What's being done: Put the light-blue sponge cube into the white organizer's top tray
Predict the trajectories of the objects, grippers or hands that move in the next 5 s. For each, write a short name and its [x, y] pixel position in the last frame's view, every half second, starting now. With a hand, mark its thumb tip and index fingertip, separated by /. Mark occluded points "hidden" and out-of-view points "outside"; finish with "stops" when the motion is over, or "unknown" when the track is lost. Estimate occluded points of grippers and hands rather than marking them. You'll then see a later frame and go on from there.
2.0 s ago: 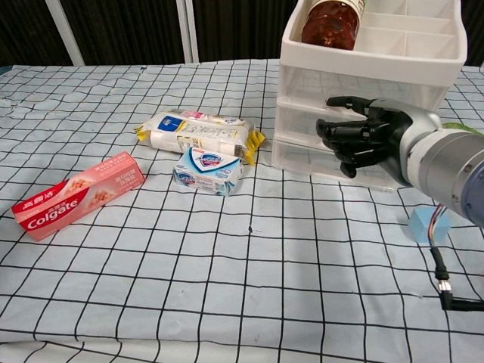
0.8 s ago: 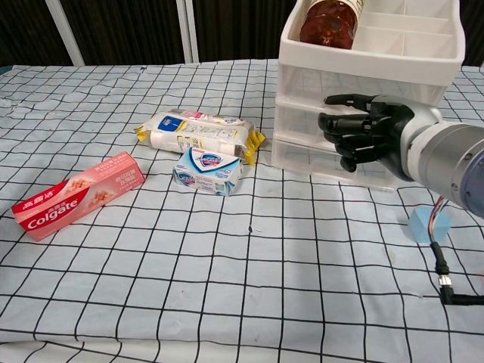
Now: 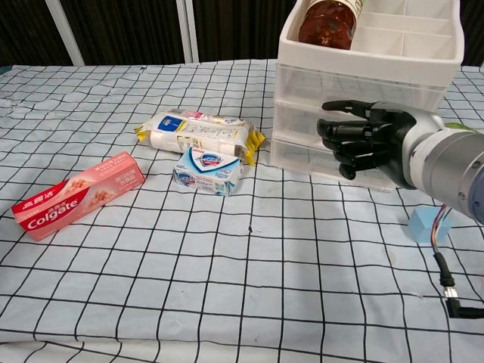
clear plastic top drawer: [358, 89] [354, 95] [354, 96] [354, 96] [354, 96] [352, 101] [347, 113] [344, 123] stops
white drawer organizer: [362, 84] [360, 86] [361, 87] [361, 87] [361, 87] [360, 87] [359, 89] [357, 95] stops
bottle of brown tea: [331, 14] [329, 16] [330, 16] [330, 17] [330, 17] [329, 16] [327, 17] [324, 20] stops
black five-fingered robot hand: [320, 123]/[323, 107] [316, 132]/[316, 114] [316, 145]/[321, 117] [343, 127]/[333, 95] [378, 114]/[360, 79] [386, 127]/[369, 105] [381, 129]/[359, 121] [380, 145]/[362, 116] [377, 163]/[372, 95] outside outside

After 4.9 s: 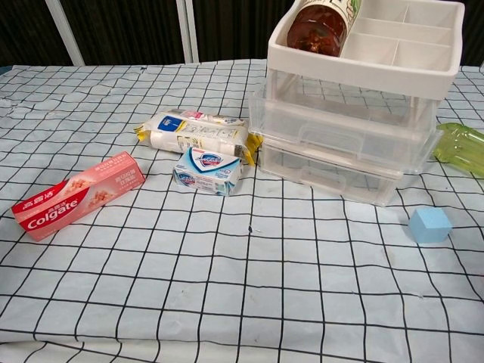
light-blue sponge cube: [430, 225] [430, 225] [430, 225] [430, 225] [430, 225] [423, 229] [461, 203] hidden [442, 61] [414, 57] [397, 63]
black five-fingered robot hand: outside [478, 235]/[465, 186] [454, 236]/[447, 192] [438, 237]/[434, 198] [435, 238]/[431, 204] [427, 240]/[431, 214] [470, 215]/[473, 184] outside [449, 80]/[455, 33] [419, 73]/[427, 31] [401, 76]/[409, 40]

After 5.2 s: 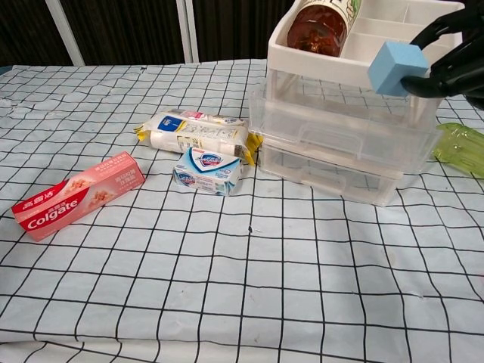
light-blue sponge cube: [398, 69] [381, 134] [381, 134] [381, 134] [381, 134] [381, 134] [382, 131] [385, 119] hidden hidden [392, 104]
clear plastic top drawer: [344, 124] [344, 124] [344, 124] [344, 124] [344, 124] [344, 124] [345, 121] [351, 107] [355, 98] stops
black five-fingered robot hand: [403, 82]/[410, 48] [403, 82]/[394, 53] [409, 101]/[439, 97] [375, 175]/[417, 173] [320, 197]/[355, 196] [276, 190]/[307, 188] [267, 174]/[292, 170] [281, 157]/[303, 153] [303, 143]/[324, 138] [336, 145]/[359, 141] [436, 162]/[458, 155]

